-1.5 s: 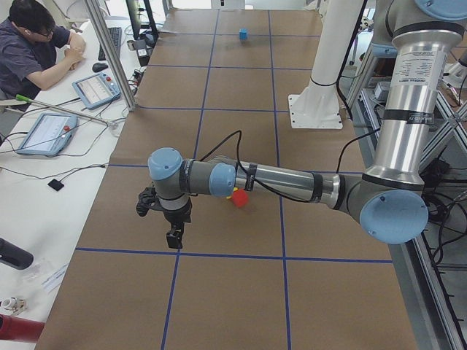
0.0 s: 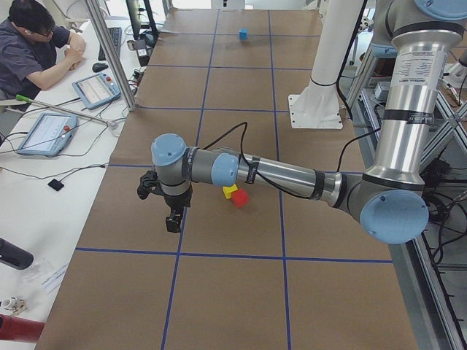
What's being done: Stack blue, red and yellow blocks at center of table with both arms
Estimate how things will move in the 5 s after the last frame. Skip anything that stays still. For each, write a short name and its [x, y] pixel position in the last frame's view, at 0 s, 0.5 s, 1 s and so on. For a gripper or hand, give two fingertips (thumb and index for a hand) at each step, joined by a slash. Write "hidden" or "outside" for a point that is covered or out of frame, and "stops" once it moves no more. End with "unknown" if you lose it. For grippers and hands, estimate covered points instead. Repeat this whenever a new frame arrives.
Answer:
blue block: [243, 34] [243, 34] [243, 34] [243, 34] [243, 34] [243, 34] [243, 34] [242, 34] [240, 32] [234, 37] [227, 59]
robot's left gripper: [178, 231]/[187, 208] [179, 231]/[188, 208] [179, 230]/[188, 208] [179, 230]/[188, 207] [179, 228]/[187, 205] [179, 227]/[187, 204] [179, 227]/[187, 204] [179, 226]/[187, 203] [179, 226]/[188, 203] [179, 224]/[187, 202] [179, 221]/[188, 198]
robot's right gripper: [226, 10]/[225, 4] [234, 16]/[232, 10] [237, 23]/[237, 18] [241, 27]/[241, 21] [239, 34]/[240, 28] [240, 39]/[241, 33] [244, 39]/[245, 33] [245, 40]/[246, 35] [242, 37]/[242, 34] [224, 38]/[224, 33] [212, 67]/[212, 62]

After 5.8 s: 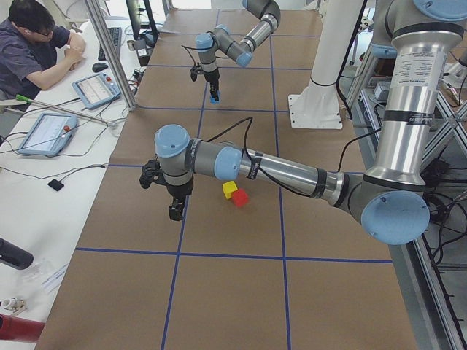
blue block: [215, 98] [217, 102] [219, 105] stops
robot's left gripper: [180, 218]/[188, 195] [179, 217]/[188, 194] [179, 217]/[188, 194] [179, 211]/[187, 188] [194, 198]/[202, 178] [212, 199]/[225, 182] [224, 197]/[237, 181] [229, 195]/[242, 181] [233, 198]/[246, 184] [233, 200]/[246, 187] [234, 203]/[247, 190]
robot's right gripper: [217, 102]/[217, 96] [220, 106]/[221, 100] [221, 109]/[223, 102] [212, 96]/[215, 87] [201, 59]/[203, 52] [202, 42]/[201, 35] stops

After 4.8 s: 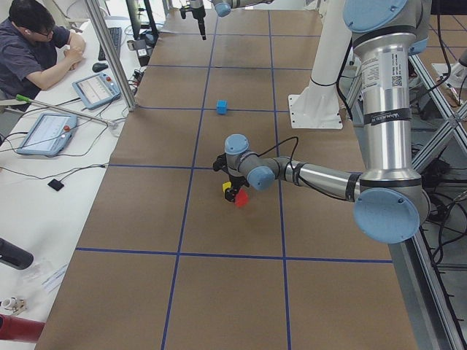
red block: [239, 198] [239, 198] [239, 192] [237, 177] [235, 161] [231, 141] [225, 114] [220, 93] [219, 96] stops
robot's left gripper: [234, 201]/[247, 188] [234, 204]/[247, 191] [236, 204]/[247, 192] [242, 196]/[250, 187] [236, 168]/[242, 159] [216, 124]/[219, 116] [212, 104]/[212, 97] [221, 98]/[221, 92] [221, 102]/[222, 95] stops

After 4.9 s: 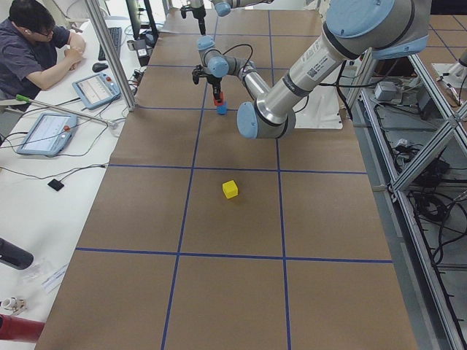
hand on the left: [77, 50]/[84, 58] [77, 50]/[84, 58] [77, 50]/[84, 58] [77, 50]/[84, 58] [77, 50]/[83, 57] [76, 49]/[83, 56] [70, 49]/[76, 54] [60, 48]/[64, 51] stops
hand on the right: [71, 63]/[73, 69] [71, 63]/[73, 69] [71, 63]/[73, 69] [71, 63]/[73, 69] [70, 63]/[72, 70] [70, 63]/[71, 70] [64, 65]/[66, 71] [56, 67]/[57, 73] stops
robot's left gripper: [220, 104]/[220, 97] [219, 105]/[219, 96] [220, 98]/[221, 87] [222, 102]/[223, 89] [217, 147]/[220, 134] [220, 186]/[217, 170] [225, 192]/[220, 177] [229, 194]/[225, 179] [232, 198]/[229, 183] stops

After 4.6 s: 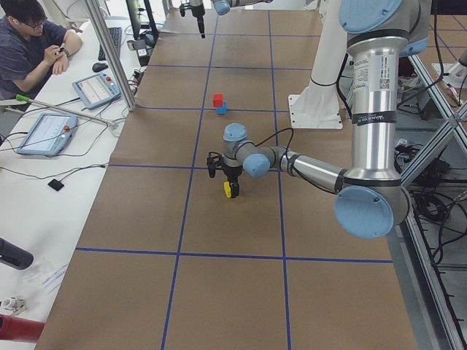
yellow block: [231, 190] [231, 184] [232, 178] [230, 164] [219, 128] [208, 93] [209, 88] [211, 89] [213, 90] [215, 91] [217, 91]
robot's left gripper: [233, 198]/[230, 182] [233, 197]/[230, 182] [233, 192]/[231, 183] [234, 164]/[232, 156] [215, 117]/[215, 110] [208, 91]/[208, 85] [209, 90]/[209, 84] [213, 94]/[213, 88] [214, 95]/[214, 89] [216, 96]/[216, 90] [219, 96]/[219, 89]
robot's right gripper: [204, 40]/[203, 33] [204, 40]/[203, 32] [204, 40]/[203, 32] [203, 39]/[203, 32] [203, 38]/[202, 31] [202, 36]/[201, 29] [200, 32]/[199, 26] [200, 13]/[202, 8] [203, 6]/[205, 2] stops

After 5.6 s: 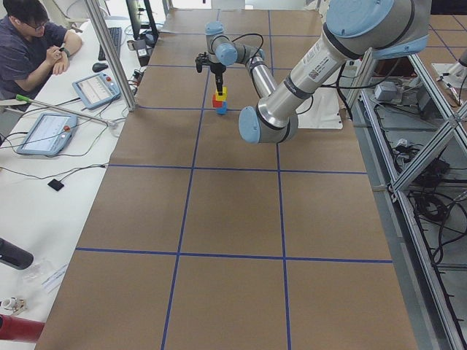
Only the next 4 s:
robot's left gripper: [221, 96]/[221, 88] [222, 94]/[222, 82] [217, 97]/[220, 84] [197, 147]/[203, 132] [178, 211]/[190, 189] [185, 248]/[196, 223] [193, 264]/[203, 238] [191, 260]/[200, 234] [190, 259]/[199, 233]
robot's right gripper: [205, 6]/[207, 1] [205, 6]/[207, 1] [208, 6]/[210, 1] [218, 6]/[219, 1] [224, 7]/[225, 3] [226, 4]/[227, 0] [226, 3]/outside stops

